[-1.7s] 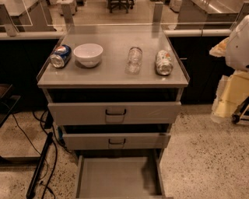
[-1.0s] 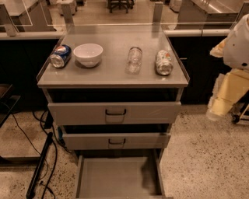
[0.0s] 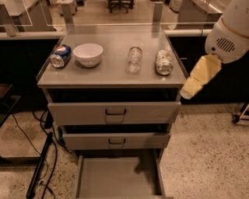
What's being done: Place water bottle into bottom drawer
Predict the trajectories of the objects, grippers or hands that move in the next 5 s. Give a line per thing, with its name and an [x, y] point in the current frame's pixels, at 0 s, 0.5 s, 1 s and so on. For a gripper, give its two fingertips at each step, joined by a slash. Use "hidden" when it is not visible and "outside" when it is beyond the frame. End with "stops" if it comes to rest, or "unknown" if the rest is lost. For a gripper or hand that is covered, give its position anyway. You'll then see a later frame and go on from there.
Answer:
robot gripper with yellow fingers: [184, 96]/[208, 64] [177, 86]/[208, 58] [170, 76]/[207, 52] [161, 67]/[204, 48] [140, 58]/[186, 45] [139, 59]/[185, 46] [133, 59]/[180, 47] [129, 59]/[175, 48] [127, 56]/[173, 48] [123, 52]/[169, 46] [119, 51]/[164, 45]

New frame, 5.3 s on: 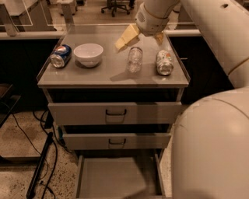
robot gripper with yellow fingers: [116, 51]/[160, 45] [106, 51]/[150, 46] [103, 51]/[147, 46] [108, 54]/[150, 49] [114, 56]/[154, 52] [112, 56]/[152, 51] [109, 58]/[149, 53] [110, 60]/[149, 55] [110, 61]/[149, 55] [115, 62]/[144, 58] [120, 65]/[138, 60]

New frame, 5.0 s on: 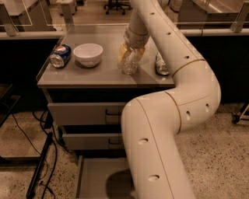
clear plastic water bottle: [130, 61] [130, 59] [131, 56] [135, 50] [137, 46] [135, 43] [139, 50] [137, 56] [136, 62] [137, 73] [138, 87]
robot gripper with yellow fingers: [120, 65]/[138, 60] [123, 63]/[137, 59] [125, 60]/[139, 57] [129, 55]/[141, 52] [131, 52]/[142, 50] [129, 49]/[140, 48] [131, 56]/[144, 54] [130, 62]/[142, 60] [130, 68]/[142, 65] [130, 79]/[142, 75] [130, 93]/[143, 89]

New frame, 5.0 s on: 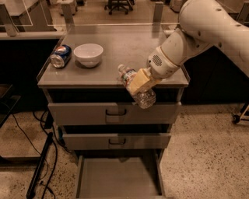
clear plastic water bottle: [138, 87] [138, 89] [136, 96] [138, 113] [138, 122] [136, 130] [135, 148] [134, 152] [131, 163] [129, 176] [129, 176]
robot gripper with yellow fingers: [130, 93]/[143, 89] [130, 95]/[143, 91] [129, 102]/[141, 98] [131, 120]/[143, 115] [131, 130]/[143, 124] [130, 138]/[142, 132] [129, 155]/[140, 150] [128, 159]/[139, 154] [125, 170]/[137, 164] [123, 182]/[134, 177] [122, 183]/[134, 178]

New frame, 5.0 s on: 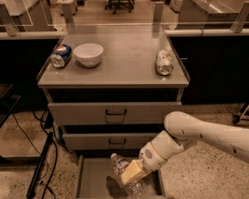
clear plastic water bottle: [129, 176] [128, 182] [127, 185] [129, 185] [128, 184] [126, 184] [126, 184] [127, 179] [128, 175] [129, 174] [130, 173]
robot gripper with yellow fingers: [122, 183]/[134, 178] [122, 188]/[134, 184] [121, 190]/[133, 187] [123, 189]/[134, 188] [122, 188]/[134, 189] [120, 186]/[131, 189] [119, 186]/[131, 189] [121, 181]/[132, 184] [122, 177]/[132, 181] [124, 174]/[133, 180] [125, 173]/[134, 179]

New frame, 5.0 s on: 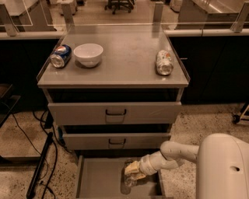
clear plastic water bottle: [130, 173] [127, 172] [123, 171] [121, 178] [120, 180] [119, 181] [119, 182] [120, 181] [120, 179] [119, 178] [119, 177]
robot gripper with yellow fingers: [125, 173]/[134, 179] [121, 173]/[131, 178] [117, 172]/[126, 176] [116, 177]/[125, 182] [115, 180]/[124, 185] [114, 180]/[123, 186] [114, 181]/[123, 186] [115, 180]/[124, 185] [114, 179]/[123, 184] [114, 178]/[123, 183] [113, 177]/[122, 182]

